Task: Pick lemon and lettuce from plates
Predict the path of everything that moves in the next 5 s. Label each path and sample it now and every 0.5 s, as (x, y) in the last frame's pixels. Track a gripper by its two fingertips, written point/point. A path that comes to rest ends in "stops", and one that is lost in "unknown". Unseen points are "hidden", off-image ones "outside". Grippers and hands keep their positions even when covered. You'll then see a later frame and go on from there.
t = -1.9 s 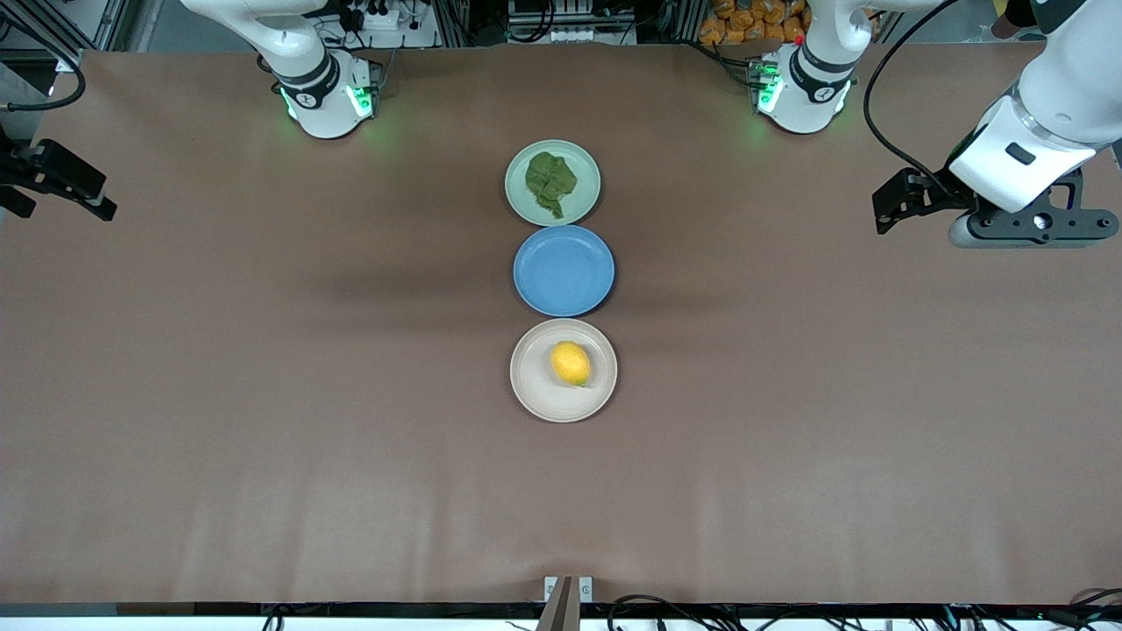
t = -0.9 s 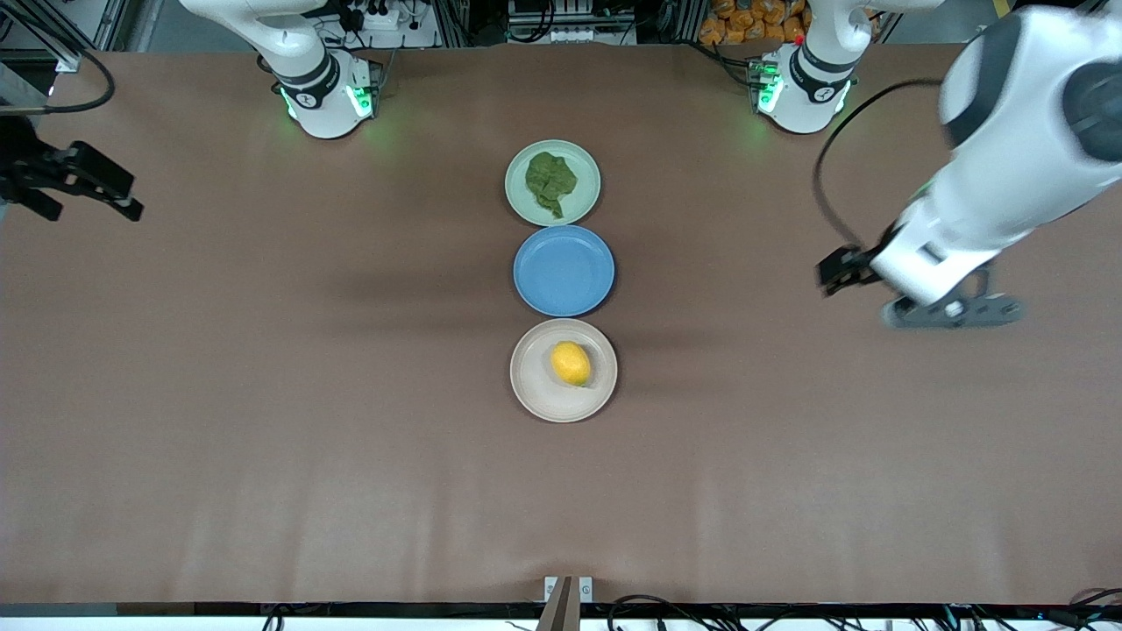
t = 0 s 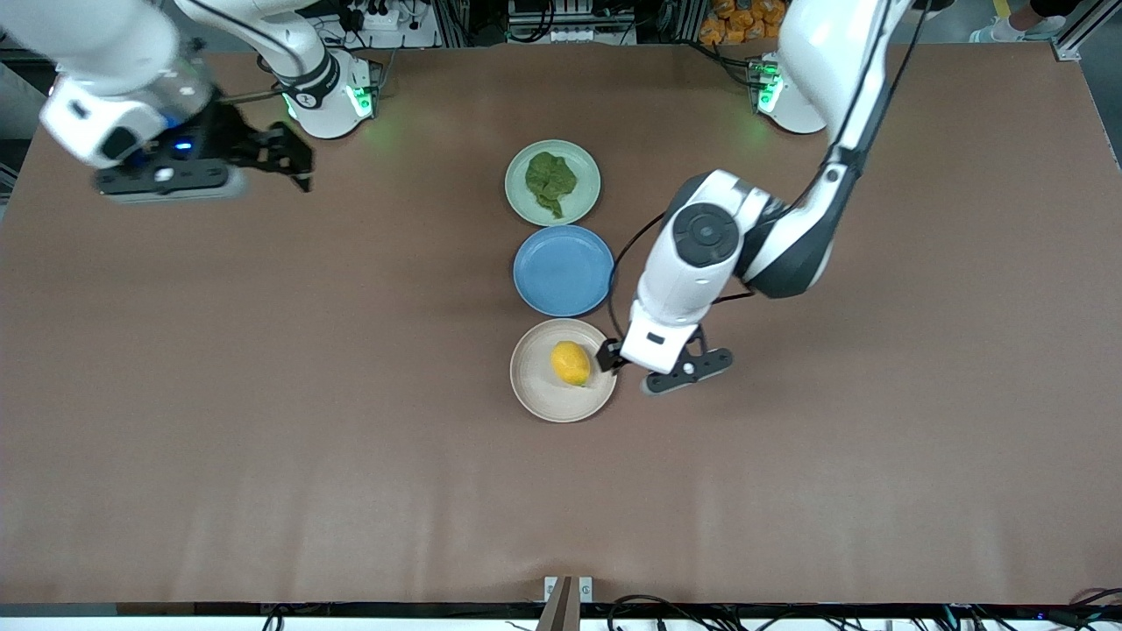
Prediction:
yellow lemon: (570, 363) (570, 363) (571, 366) (580, 374) (589, 381) (597, 389) (684, 395) (725, 384) (795, 378) (824, 356) (835, 329)
robot's left gripper: (615, 369)/(664, 352) (562, 382)/(602, 358) (552, 379)/(589, 356) (549, 376)/(575, 360) (548, 381)/(575, 365) (579, 393)/(608, 377) (673, 402)/(706, 386) (710, 392)/(744, 380) (773, 387)/(809, 379) (819, 357)/(855, 354) (818, 330)/(853, 327)
robot's right gripper: (232, 192)/(302, 186) (337, 165)/(404, 158) (436, 140)/(497, 133) (489, 131)/(543, 125) (517, 143)/(565, 137) (526, 152)/(571, 148) (528, 174)/(570, 170) (528, 184)/(568, 183) (546, 188)/(557, 188) stops

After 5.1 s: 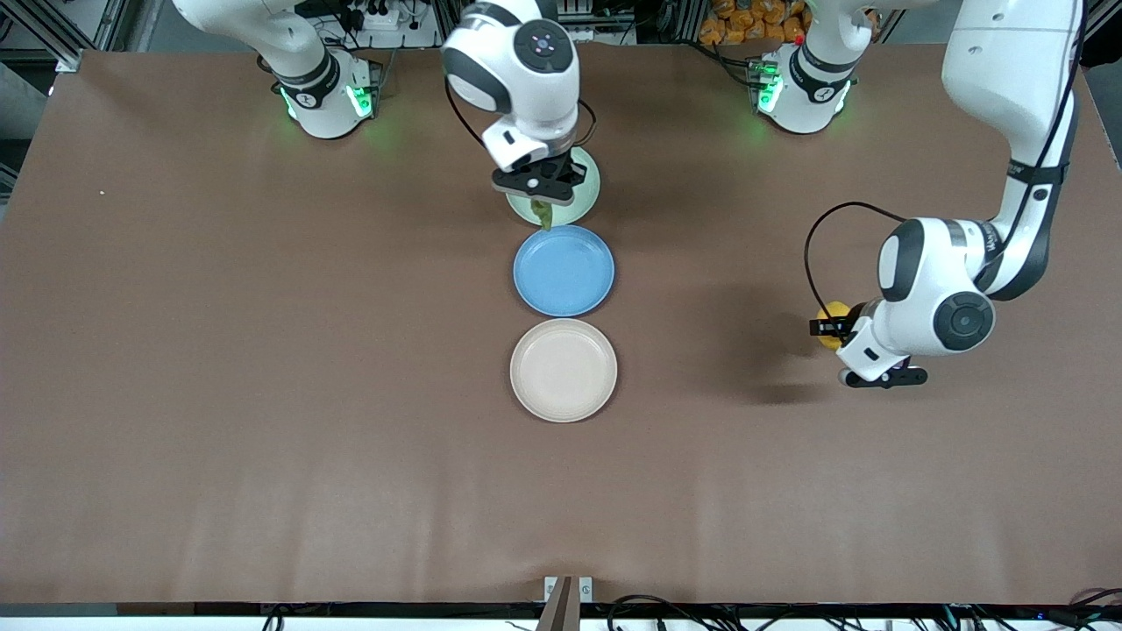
green lettuce leaf: (547, 189) (477, 205) (388, 238) (293, 278) (230, 304) (236, 345) (256, 367) (269, 383) (276, 387) stops
robot's left gripper: (817, 329)/(851, 327) (811, 341)/(844, 338) (822, 356)/(869, 353) (840, 361)/(894, 359) (861, 329)/(924, 330) (910, 265)/(984, 265) (917, 228)/(994, 231) (912, 225)/(988, 229) (912, 222)/(987, 226) (907, 221)/(982, 226) (904, 220)/(978, 225)
robot's right gripper: (546, 192)/(548, 192) (487, 210)/(490, 210) (385, 241)/(387, 242) (276, 284)/(278, 285) (227, 310)/(229, 311) (232, 349)/(234, 349) (250, 371)/(252, 371) (269, 388)/(271, 389) (273, 392)/(276, 393) (242, 378)/(275, 386) (190, 345)/(239, 358)

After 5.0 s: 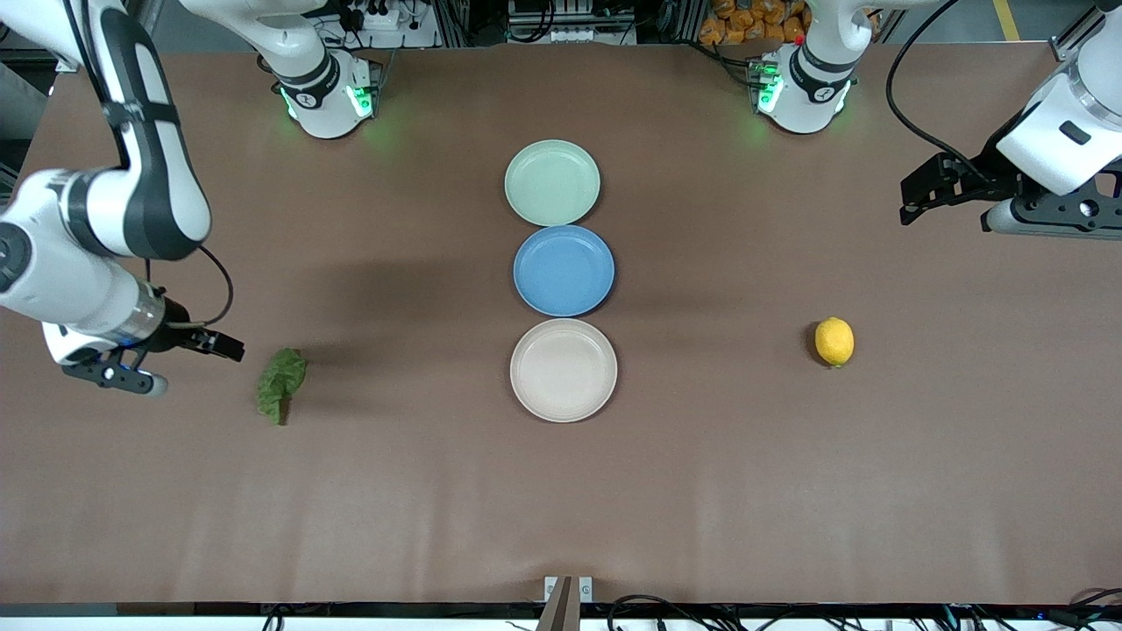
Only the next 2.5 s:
robot's right gripper: (187, 343)/(237, 355) (168, 320)/(221, 332) (140, 287)/(196, 299) (134, 264)/(191, 276) (105, 234)/(166, 246) (67, 222)/(132, 234)

